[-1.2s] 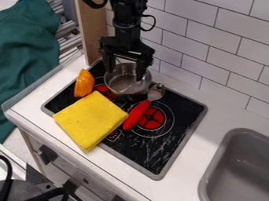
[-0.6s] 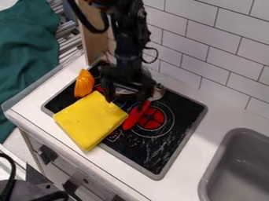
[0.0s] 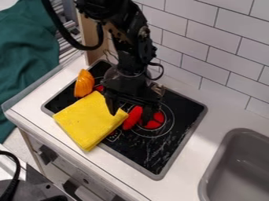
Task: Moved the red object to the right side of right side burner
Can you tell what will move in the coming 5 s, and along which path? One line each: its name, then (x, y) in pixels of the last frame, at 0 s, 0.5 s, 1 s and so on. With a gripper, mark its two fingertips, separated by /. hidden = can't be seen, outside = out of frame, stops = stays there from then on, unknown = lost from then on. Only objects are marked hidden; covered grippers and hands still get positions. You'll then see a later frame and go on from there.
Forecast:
red-handled metal spoon: (144, 107) (144, 107) (143, 106) (144, 107) (144, 107) (144, 107) (160, 108) (181, 114) (186, 117) stops
black robot gripper: (113, 115)/(144, 125) (126, 110)/(157, 119) (130, 107)/(162, 116) (129, 108)/(158, 119) (133, 105)/(153, 113) (137, 105)/(151, 111) (153, 105)/(166, 111) (175, 112)/(187, 118) (180, 115)/(192, 121) (173, 113)/(192, 123) (161, 97)/(192, 114)

